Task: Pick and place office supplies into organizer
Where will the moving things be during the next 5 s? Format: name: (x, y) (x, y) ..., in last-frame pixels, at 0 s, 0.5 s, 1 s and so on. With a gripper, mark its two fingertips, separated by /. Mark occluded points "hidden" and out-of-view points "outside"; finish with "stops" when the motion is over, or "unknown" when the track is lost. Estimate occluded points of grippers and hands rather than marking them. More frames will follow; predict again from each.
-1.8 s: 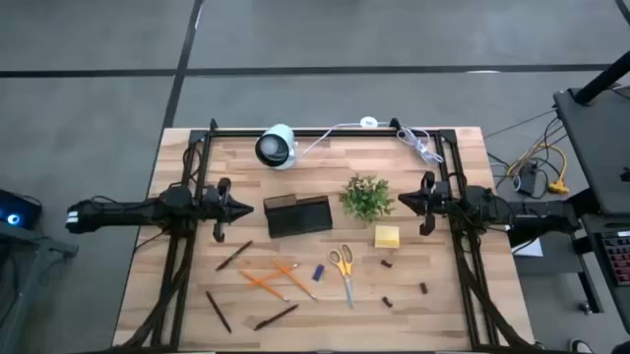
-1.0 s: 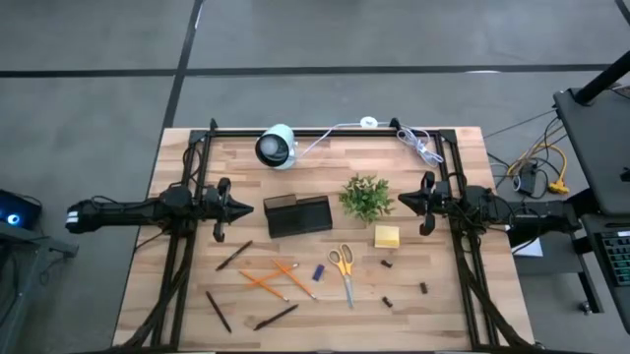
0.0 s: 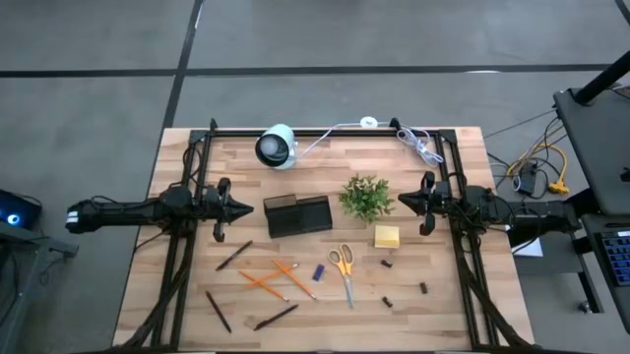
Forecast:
robot's left gripper: (252, 210)/(252, 210) (252, 210)/(252, 210) (252, 210)/(252, 210) (252, 210)/(252, 210) (252, 209)/(252, 209) (246, 198)/(246, 198) (236, 185)/(236, 185) (234, 176)/(232, 182) (225, 166)/(222, 172) stops
robot's right gripper: (397, 196)/(397, 196) (397, 196)/(397, 196) (397, 196)/(397, 196) (397, 196)/(397, 196) (397, 196)/(397, 196) (399, 187)/(399, 187) (406, 175)/(406, 175) (412, 174)/(410, 170) (426, 169)/(423, 162) (402, 183)/(402, 174) (393, 202)/(391, 192)

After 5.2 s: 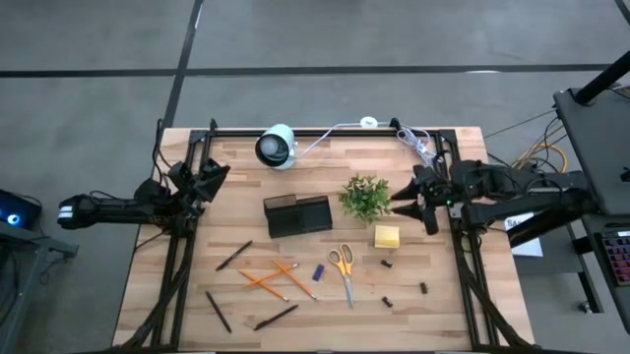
robot's right gripper: (390, 211)/(389, 201) (395, 246)/(393, 235) (396, 257)/(394, 246) (395, 259)/(395, 248) (392, 266)/(395, 252) (386, 269)/(390, 254) (385, 267)/(389, 253) (385, 268)/(389, 254) (386, 266)/(390, 255) (387, 263)/(388, 259) (388, 263)/(388, 263)

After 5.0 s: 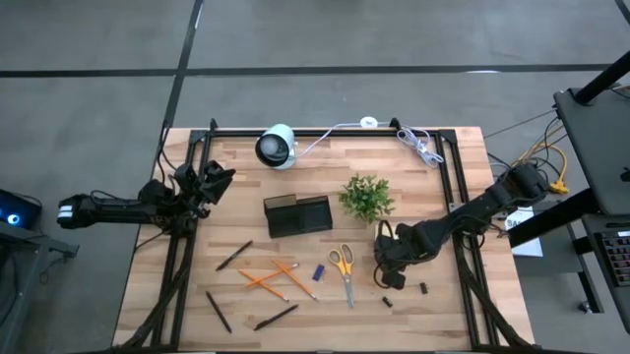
black binder clip: hidden (383, 264) (371, 253) (355, 243) (336, 237) (316, 230) (300, 225) hidden hidden hidden hidden
robot's right gripper: (388, 263)/(388, 263) (384, 261)/(384, 261) (374, 251)/(374, 251) (359, 241)/(359, 241) (343, 229)/(343, 229) (327, 222)/(327, 222) (307, 222)/(307, 222) (297, 218)/(297, 218) (287, 224)/(287, 224) (288, 224)/(288, 224) (293, 223)/(293, 223)

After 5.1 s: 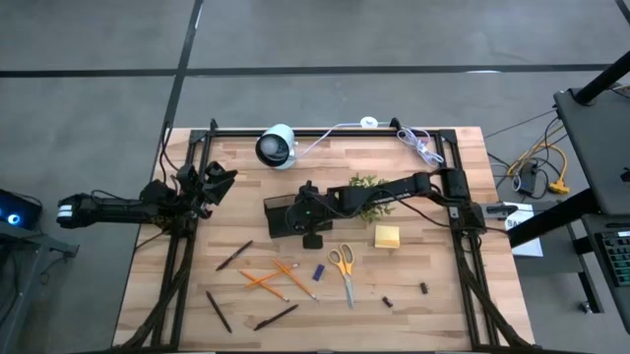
robot's right gripper: (295, 223)/(295, 223) (294, 224)/(294, 224) (295, 225)/(295, 225) (295, 226)/(295, 224) (291, 225)/(291, 221) (294, 221)/(294, 216) (305, 216)/(305, 211) (326, 192)/(326, 187) (367, 180)/(368, 175) (388, 182)/(388, 179) (393, 207)/(394, 203)

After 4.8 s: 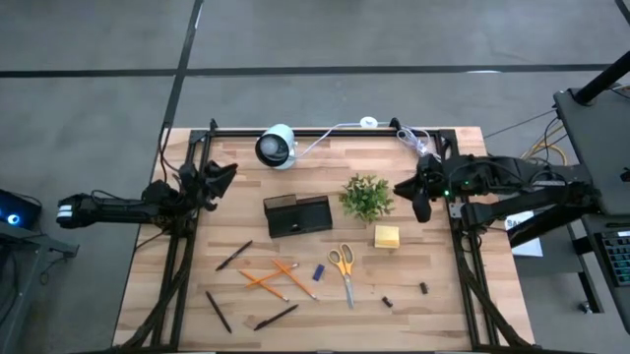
robot's right gripper: (392, 192)/(393, 189) (397, 221)/(400, 216) (409, 238)/(415, 235) (415, 255)/(423, 252) (416, 267)/(425, 264) (421, 276)/(433, 272) (421, 289)/(433, 285) (419, 289)/(432, 286) (422, 291)/(434, 288) (420, 288)/(433, 285) (421, 288)/(429, 286)

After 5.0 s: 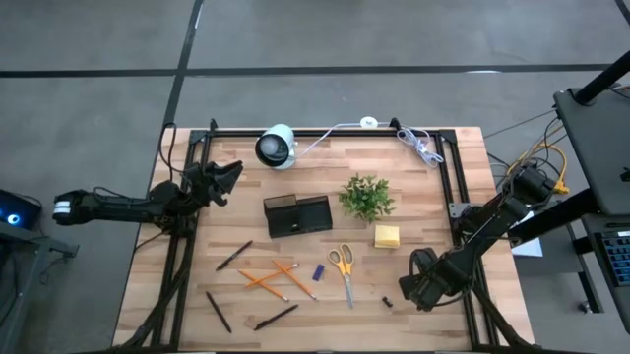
black binder clip: hidden hidden hidden hidden hidden hidden (366, 244) (344, 223) (330, 210) (313, 207) (299, 213)
robot's left gripper: (242, 163)/(242, 167) (242, 163)/(242, 167) (242, 163)/(242, 167) (242, 163)/(242, 167) (242, 163)/(242, 167) (242, 163)/(242, 167) (242, 163)/(242, 167) (247, 173)/(246, 178) (242, 174)/(242, 179) (233, 171)/(233, 176) (231, 171)/(230, 176)
robot's right gripper: (421, 288)/(429, 286) (423, 288)/(427, 287) (425, 288)/(425, 288) (421, 289)/(421, 289) (407, 279)/(407, 279) (390, 262)/(390, 262) (366, 242)/(366, 242) (345, 220)/(345, 220) (337, 207)/(337, 207) (310, 204)/(310, 204) (293, 210)/(293, 210)

